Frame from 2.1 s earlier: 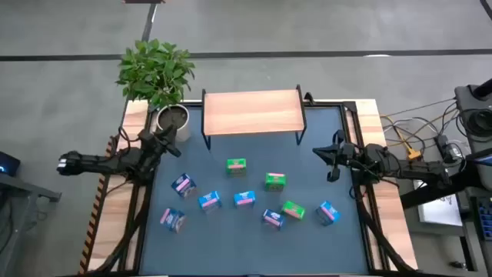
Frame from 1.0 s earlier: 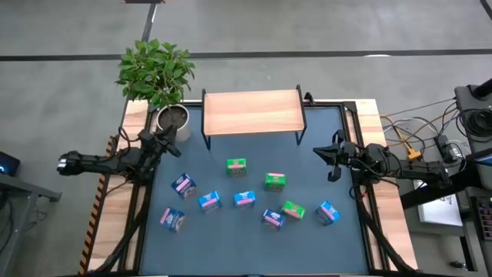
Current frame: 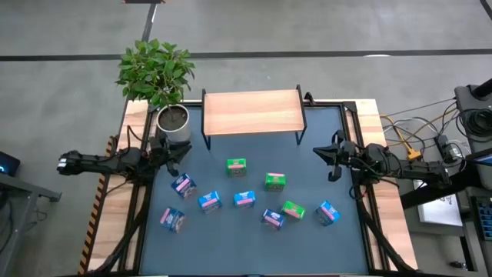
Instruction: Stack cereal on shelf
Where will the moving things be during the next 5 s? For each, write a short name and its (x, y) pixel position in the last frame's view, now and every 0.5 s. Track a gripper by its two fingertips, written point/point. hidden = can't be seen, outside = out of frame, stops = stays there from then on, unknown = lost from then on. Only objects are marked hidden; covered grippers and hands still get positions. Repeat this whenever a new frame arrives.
green cereal box: (237, 167) (237, 167) (237, 167) (237, 167) (237, 167) (237, 167) (237, 167) (237, 167) (237, 153) (238, 131) (238, 109)
robot's left gripper: (191, 143)/(192, 146) (191, 143)/(192, 146) (191, 145)/(191, 148) (194, 144)/(194, 148) (223, 168)/(224, 172) (233, 169)/(235, 177) (234, 154)/(237, 167) (233, 158)/(235, 170) (233, 161)/(234, 167) (240, 145)/(240, 151) (231, 102)/(234, 107)
robot's right gripper: (309, 152)/(309, 152) (311, 149)/(311, 149) (311, 149)/(311, 149) (316, 144)/(316, 144) (322, 140)/(322, 140) stops

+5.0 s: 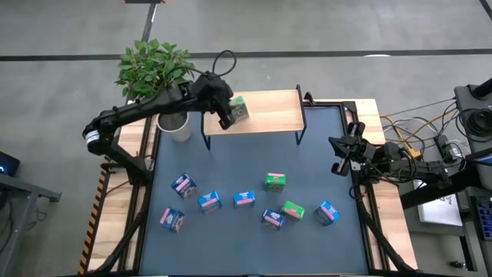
robot's left gripper: (231, 102)/(234, 107) (230, 100)/(234, 106) (233, 96)/(237, 105) (237, 101)/(238, 104) (233, 103)/(233, 103) (237, 108)/(237, 108) (237, 115)/(237, 115) (229, 109)/(229, 109) (242, 113)/(242, 113) (234, 95)/(234, 95) (225, 89)/(225, 89)

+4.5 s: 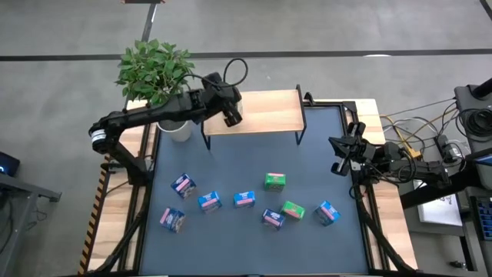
robot's left gripper: (234, 95)/(234, 95) (225, 89)/(225, 89) (228, 89)/(228, 89) (227, 122)/(227, 122) (224, 108)/(224, 108) (223, 105)/(223, 105) (224, 105)/(224, 105) (223, 103)/(223, 103) (231, 113)/(231, 113) (224, 156)/(224, 156) (217, 158)/(217, 158)
robot's right gripper: (321, 140)/(321, 140) (321, 140)/(321, 140) (321, 140)/(321, 140) (321, 140)/(321, 140) (321, 140)/(321, 140) (321, 140)/(321, 140) (321, 140)/(321, 140) (321, 140)/(321, 140) (321, 142)/(321, 142) (320, 145)/(320, 145) (300, 143)/(300, 143)

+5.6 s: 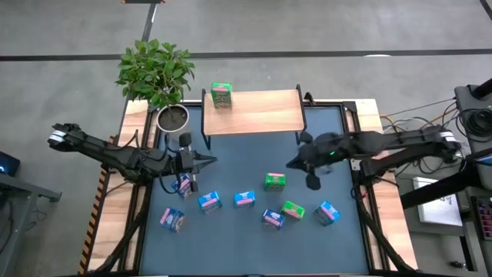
green cereal box: (275, 182) (275, 182) (275, 182) (275, 182) (275, 179) (263, 159) (249, 136) (234, 113) (234, 112) (234, 112) (229, 111)
robot's right gripper: (285, 170)/(285, 170) (280, 182)/(280, 182) (278, 182)/(279, 171) (278, 188)/(278, 175) (278, 183)/(278, 176) (264, 152)/(265, 145) (247, 120)/(248, 113) (239, 118)/(241, 108) (245, 114)/(247, 102) (251, 116)/(252, 113) (240, 108)/(240, 107)

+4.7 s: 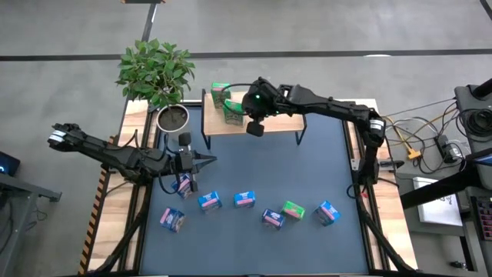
green cereal box: (234, 112) (225, 111) (221, 111) stops
robot's left gripper: (217, 158)/(217, 158) (217, 158)/(217, 158) (217, 158)/(217, 158) (217, 158)/(217, 158) (217, 159)/(217, 159) (224, 176)/(224, 176) (210, 194)/(210, 198) (205, 192)/(208, 208) (205, 192)/(209, 206) (205, 195)/(208, 205) (207, 197)/(209, 204)
robot's right gripper: (245, 111)/(245, 111) (237, 106)/(237, 106) (234, 106)/(234, 105) (233, 103)/(233, 103) (245, 127)/(245, 127) (259, 165)/(259, 165) (266, 169)/(266, 169) stops

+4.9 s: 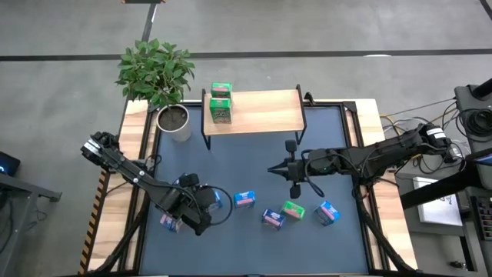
light blue cereal box: (211, 202) (232, 166) (252, 122) (255, 105) stops
robot's left gripper: (206, 196)/(208, 204) (229, 177)/(229, 185) (242, 115)/(244, 123) (247, 98)/(249, 104) (250, 100)/(252, 108) (250, 96)/(254, 106) (257, 93)/(259, 100) (255, 97)/(255, 97) (255, 96)/(256, 96) (263, 123)/(263, 123) (257, 114)/(257, 114)
robot's right gripper: (267, 170)/(267, 170) (274, 168)/(274, 168) (279, 167)/(279, 167) stops

